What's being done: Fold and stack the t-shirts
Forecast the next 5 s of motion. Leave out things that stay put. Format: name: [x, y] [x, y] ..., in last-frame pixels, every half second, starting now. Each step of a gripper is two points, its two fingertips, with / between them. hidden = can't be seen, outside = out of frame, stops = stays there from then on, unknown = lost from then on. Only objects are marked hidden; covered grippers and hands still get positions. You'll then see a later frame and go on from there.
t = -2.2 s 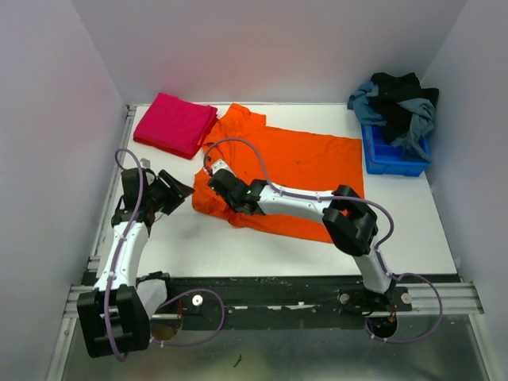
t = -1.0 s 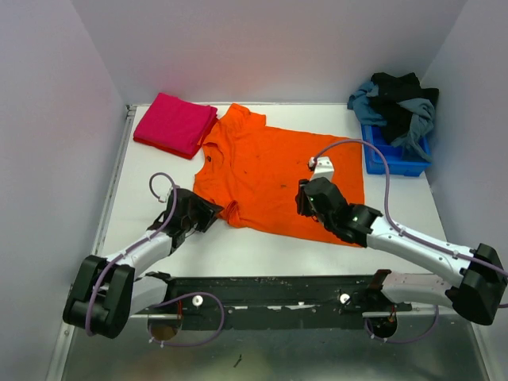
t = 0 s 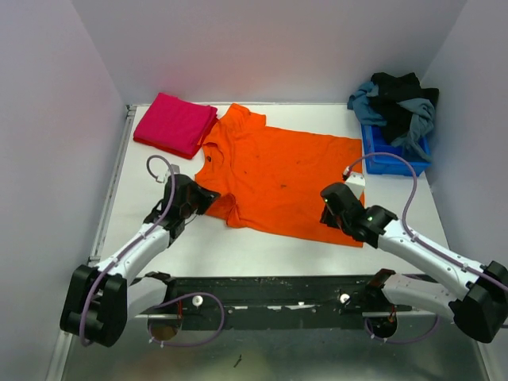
orange t-shirt: [279, 179] [279, 179] [279, 179] [279, 179] [279, 179] [279, 179] [279, 179] [280, 175] [281, 169] stops
robot's left gripper: [219, 193]/[219, 193] [205, 191]/[205, 191] [203, 206]/[211, 198] [202, 212]/[208, 202] [209, 203]/[209, 203] [204, 197]/[204, 197] [204, 200]/[204, 200] [204, 196]/[204, 196] [201, 175]/[201, 175] [208, 163]/[208, 163] [218, 155]/[218, 155]
robot's right gripper: [324, 213]/[333, 215] [349, 240]/[358, 248] [355, 243]/[364, 252] [356, 239]/[364, 249] [355, 243]/[363, 253] [361, 242]/[366, 249] [358, 244]/[361, 248] [361, 240]/[361, 240] [363, 224]/[363, 224] [367, 203]/[367, 203] [365, 194]/[365, 194]

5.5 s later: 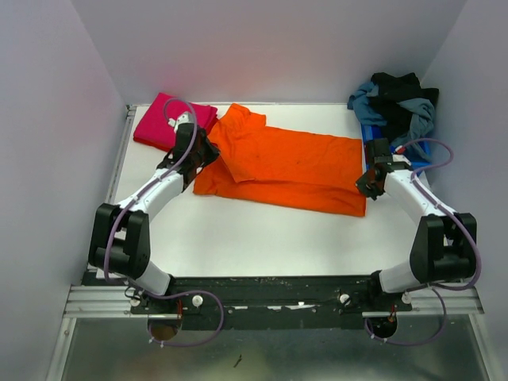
robot's left gripper: [219, 150]/[219, 150] [223, 143]/[223, 143] [226, 141]/[226, 141] [229, 136]/[229, 136] [228, 137]/[228, 137] [221, 139]/[235, 132] [203, 170]/[215, 164] [193, 179]/[204, 172] [192, 185]/[202, 178] [197, 189]/[204, 185] [192, 183]/[192, 183]
robot's right gripper: [364, 192]/[364, 192] [363, 193]/[363, 193] [364, 189]/[364, 189] [363, 188]/[363, 188] [364, 187]/[364, 187] [360, 177]/[372, 189] [358, 211]/[365, 219] [356, 213]/[361, 219] [363, 213]/[363, 213] stops

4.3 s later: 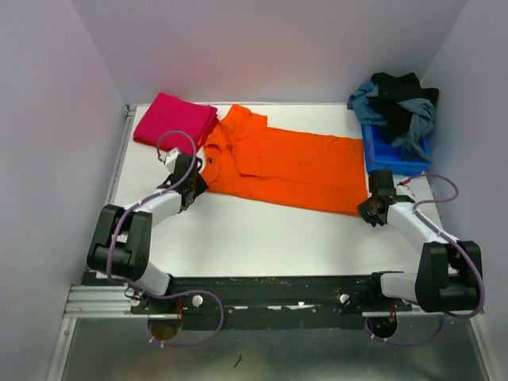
orange t-shirt: [283, 164] [283, 164] [284, 164] [284, 165] [284, 165] [281, 167] [276, 157] [273, 168] [271, 187] [271, 195] [271, 195]
robot's left gripper: [196, 188]/[203, 183] [197, 186]/[197, 186] [189, 190]/[200, 183] [199, 195]/[205, 188] [201, 187]/[201, 187] [191, 183]/[191, 183] [184, 161]/[184, 161] [182, 213]/[182, 213] [175, 229]/[178, 223] [171, 193]/[186, 182] [187, 143]/[204, 132]
robot's right gripper: [364, 215]/[364, 215] [365, 215]/[365, 215] [367, 215]/[367, 215] [366, 216]/[366, 216] [366, 216]/[366, 216] [366, 217]/[366, 217] [376, 186]/[376, 186] [366, 228]/[366, 228] [360, 231]/[370, 244] [362, 198]/[376, 209] [355, 172]/[369, 180]

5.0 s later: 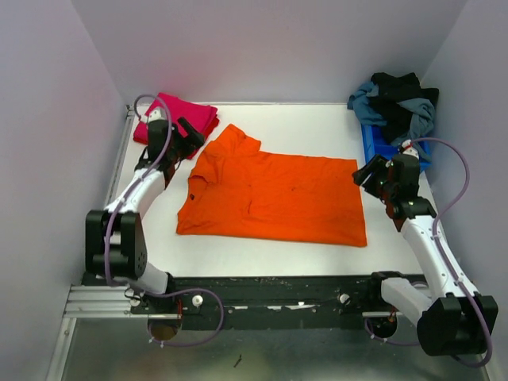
robot's left gripper: [185, 148]/[203, 136] [216, 118]/[230, 113] [220, 123]/[231, 119] [226, 126]/[233, 123] [232, 126]/[235, 124] [233, 126]/[233, 126] [221, 126]/[233, 122] [225, 128]/[237, 126] [226, 128]/[234, 126] [229, 127]/[237, 124] [234, 128]/[238, 127]
robot's right gripper: [355, 174]/[369, 182] [351, 167]/[362, 173] stops

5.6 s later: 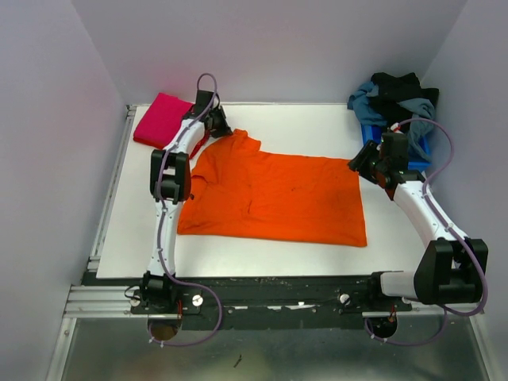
robot's left gripper: [231, 133]/[231, 133] [225, 135]/[225, 135] [218, 127]/[231, 122] [222, 132]/[236, 128] [224, 130]/[233, 128] [229, 130]/[229, 130] [228, 135]/[228, 135] [225, 118]/[225, 118] [221, 127]/[237, 123] [225, 127]/[238, 126] [222, 130]/[231, 128]
robot's right gripper: [350, 164]/[361, 171] [349, 164]/[360, 171] [349, 164]/[360, 171] [348, 164]/[359, 171] [348, 164]/[359, 171] [348, 164]/[359, 171] [348, 164]/[359, 171] [347, 156]/[356, 161] [349, 154]/[358, 159] stops

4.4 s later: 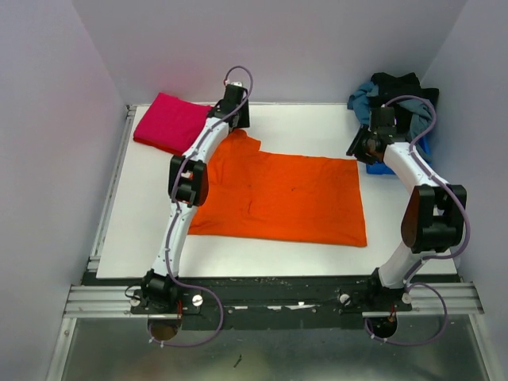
robot's left gripper: [229, 124]/[242, 123] [221, 130]/[230, 129] [228, 130]/[228, 130] [228, 136]/[228, 136] [229, 119]/[229, 119] [228, 121]/[228, 121] [227, 117]/[227, 117] [226, 119]/[226, 119] [226, 120]/[226, 120] [225, 113]/[225, 113] [219, 126]/[219, 126]
robot's right gripper: [349, 154]/[358, 158] [349, 153]/[358, 158] [349, 152]/[359, 156] [350, 152]/[359, 157] [353, 154]/[360, 157] [353, 157]/[359, 159] [353, 158]/[358, 159] [354, 160]/[358, 161] [356, 163]/[356, 163] [359, 156]/[359, 156] [362, 164]/[362, 164]

